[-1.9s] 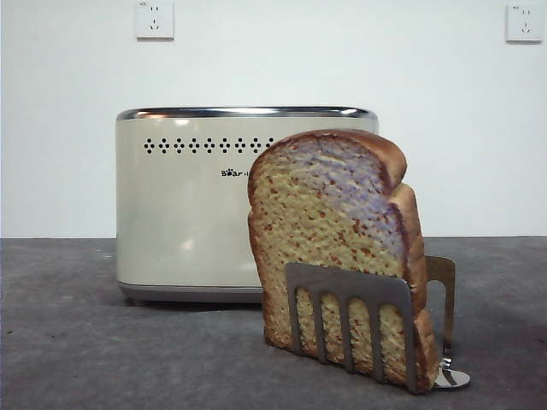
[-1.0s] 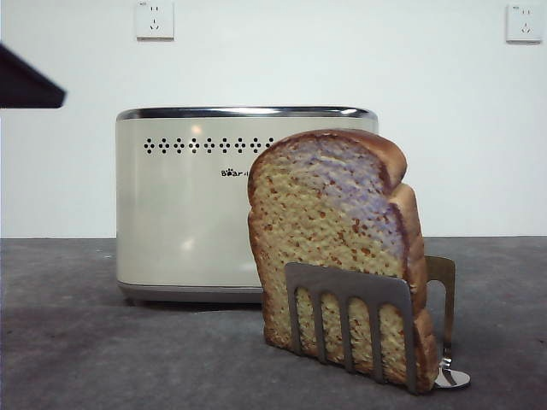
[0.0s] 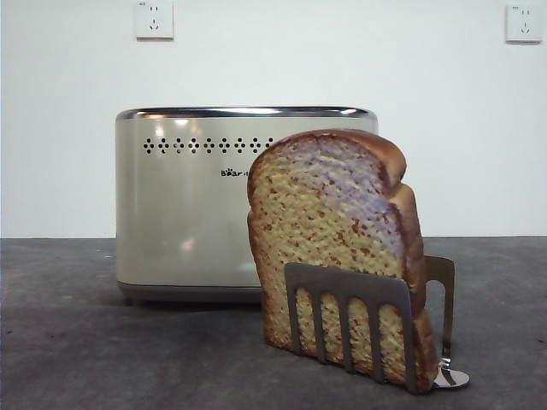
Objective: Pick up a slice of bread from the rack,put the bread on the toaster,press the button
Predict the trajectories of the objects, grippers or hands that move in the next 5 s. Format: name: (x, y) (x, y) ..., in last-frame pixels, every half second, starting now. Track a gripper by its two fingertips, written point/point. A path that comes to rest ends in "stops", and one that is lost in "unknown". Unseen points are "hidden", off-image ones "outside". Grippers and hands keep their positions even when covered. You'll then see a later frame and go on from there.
slice of bread: (338, 258) (338, 258) (338, 258) (338, 258) (338, 258) (339, 256) (361, 158) (369, 49) (306, 0) (265, 0) (249, 31)
left gripper: outside outside outside (228, 130)/(274, 90) (255, 201)/(306, 146) (290, 186)/(308, 166) (315, 88)/(323, 79) (328, 16)/(335, 9) outside outside outside

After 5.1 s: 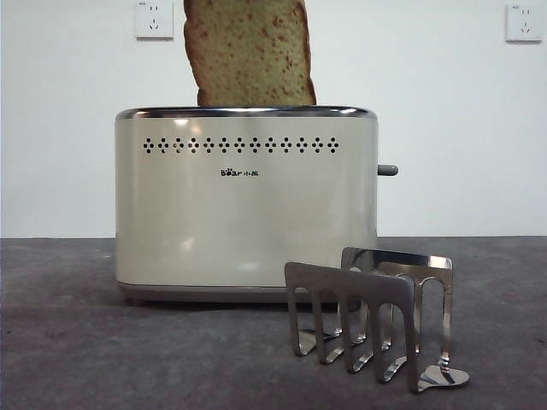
slice of bread: (247, 39) (244, 44) (244, 69) (245, 105) (244, 129) (244, 129) (244, 129) (244, 129) (245, 134) (245, 170) (245, 178)
grey toaster lever: (387, 171) (387, 171) (387, 171) (387, 171) (388, 173) (388, 173) (388, 173) (388, 173) (388, 179) (388, 210) (387, 226)
left gripper: outside (227, 2)/(229, 1) (233, 29)/(236, 28) (238, 58)/(241, 61) (234, 97)/(239, 99) outside outside outside outside outside outside
right gripper: outside outside outside outside outside outside (415, 44)/(418, 48) (380, 119)/(381, 122) (379, 169)/(381, 173) (382, 200)/(385, 204) (379, 214)/(382, 218)

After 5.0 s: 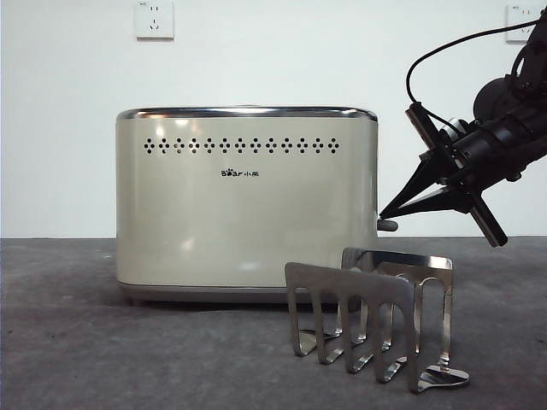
slice of bread: (245, 178) hidden (245, 177) (245, 136) (244, 126) stops
grey toaster lever: (387, 225) (387, 227) (387, 223) (388, 181) (388, 172) stops
right gripper: (379, 214)/(382, 218) (379, 216)/(382, 220) (379, 212)/(382, 215) (398, 110)/(401, 113) outside outside outside outside outside outside outside

